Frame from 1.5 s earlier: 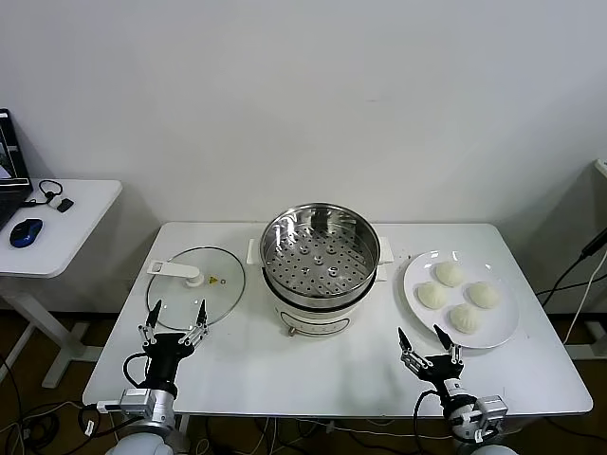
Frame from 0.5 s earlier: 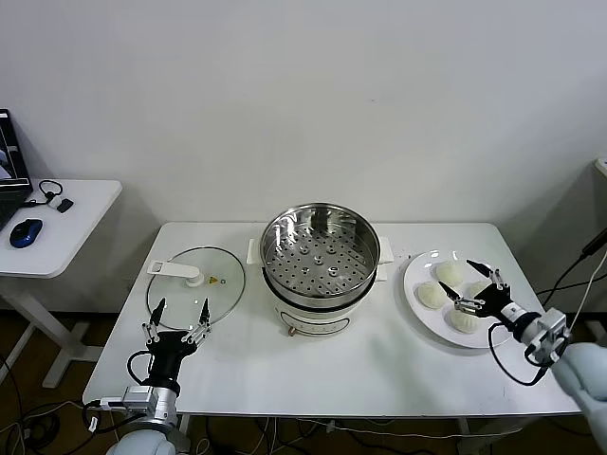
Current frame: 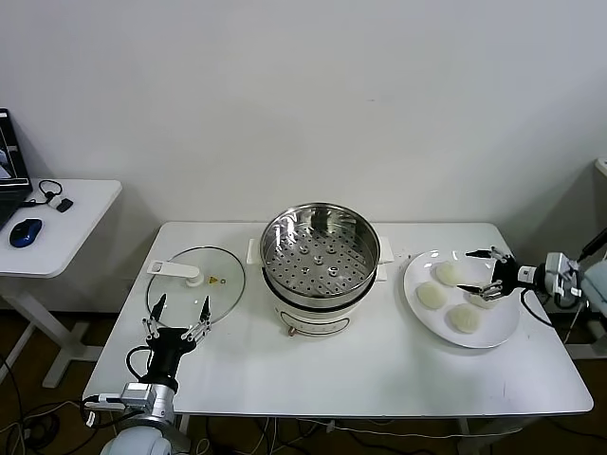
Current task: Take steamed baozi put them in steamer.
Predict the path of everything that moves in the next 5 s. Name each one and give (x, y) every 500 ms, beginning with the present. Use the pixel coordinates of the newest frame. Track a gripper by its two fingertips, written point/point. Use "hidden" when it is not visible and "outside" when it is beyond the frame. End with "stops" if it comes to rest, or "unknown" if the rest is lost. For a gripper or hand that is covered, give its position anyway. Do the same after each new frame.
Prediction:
white baozi: (450, 273) (450, 273) (450, 273) (450, 273) (450, 273) (450, 273) (450, 273) (449, 271) (444, 249) (411, 218) (370, 212)
right gripper: (457, 285)/(466, 254) (466, 284)/(468, 254) (474, 282)/(470, 254) (466, 284)/(463, 256) (457, 286)/(455, 259) (450, 286)/(448, 260) (450, 286)/(450, 261) (451, 282)/(451, 259) (447, 263)/(445, 237) (416, 232)/(408, 205) (379, 224)/(363, 198)

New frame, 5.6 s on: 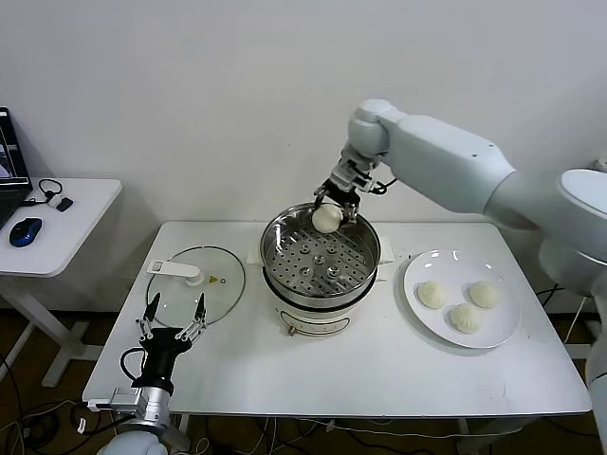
white baozi: (327, 218) (322, 224) (318, 230) stops
right gripper: (343, 223)/(316, 206) (339, 228)/(310, 212) (334, 234)/(304, 219) (336, 234)/(301, 217) (362, 218)/(331, 196) (399, 232)/(376, 206) (432, 267)/(418, 239) (443, 287)/(433, 258) (440, 297)/(430, 267) (436, 306)/(428, 276) (435, 307)/(429, 278)

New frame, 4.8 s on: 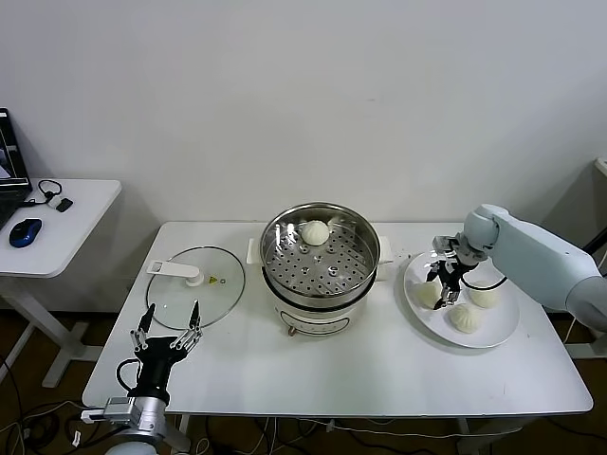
white baozi: (430, 294) (432, 289) (424, 256) (384, 229) (345, 211) (309, 231) (287, 247) (288, 253) stops
right gripper: (433, 309)/(428, 280) (436, 303)/(430, 275) (428, 271)/(421, 243) (388, 244)/(382, 215) (348, 227)/(343, 197) (312, 246)/(306, 218) (291, 261)/(285, 234) (293, 267)/(283, 238) (298, 266)/(287, 236) (333, 249)/(320, 219) (406, 248)/(388, 218)

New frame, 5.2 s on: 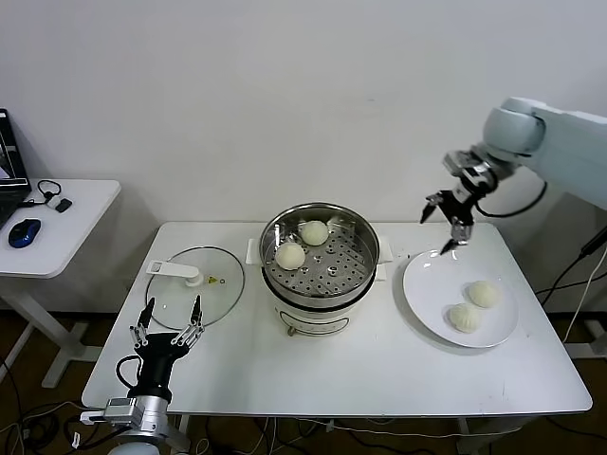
white baozi: (465, 318) (465, 318) (465, 318) (465, 318) (465, 318) (464, 318) (463, 317) (458, 304) (446, 275) (419, 242) (368, 220)
right gripper: (440, 254)/(420, 224) (482, 298)/(461, 267) (489, 323)/(469, 292) (482, 329)/(463, 299) (475, 330)/(457, 301) (473, 332)/(455, 303) (471, 332)/(456, 304) (466, 318)/(451, 291) (454, 289)/(437, 262) (428, 256)/(408, 229) (381, 231)/(354, 208)

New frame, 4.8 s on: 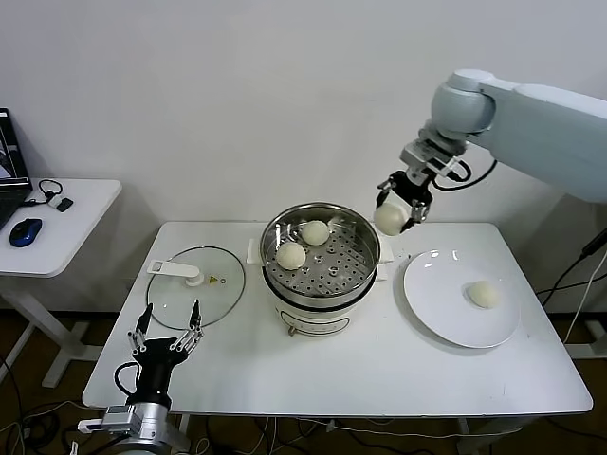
white baozi: (390, 218) (335, 224) (323, 252) (323, 270) (321, 281) stops
right gripper: (401, 231)/(377, 206) (351, 231)/(321, 210) (340, 257)/(308, 241) (340, 273)/(307, 260) (339, 284)/(304, 275) (340, 282)/(301, 274) (351, 258)/(313, 247) (390, 226)/(357, 205) (468, 238)/(447, 209) (502, 276)/(488, 245) (503, 298)/(490, 268)

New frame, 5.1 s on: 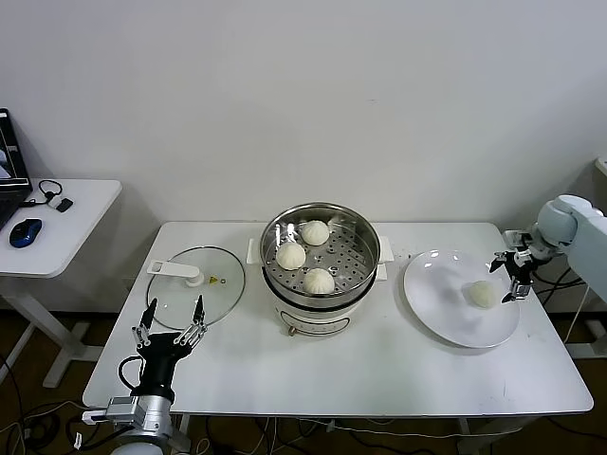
white baozi: (484, 294) (484, 294) (484, 294) (484, 292) (479, 278) (452, 245) (410, 207) (362, 209) (346, 234) (343, 253) (342, 259)
right gripper: (502, 301)/(489, 272) (493, 307)/(482, 278) (488, 309)/(477, 280) (487, 307)/(478, 279) (480, 292)/(474, 266) (454, 259)/(449, 232) (412, 222)/(409, 193) (364, 224)/(362, 194) (349, 249)/(344, 220) (345, 267)/(341, 239) (345, 273)/(340, 244)

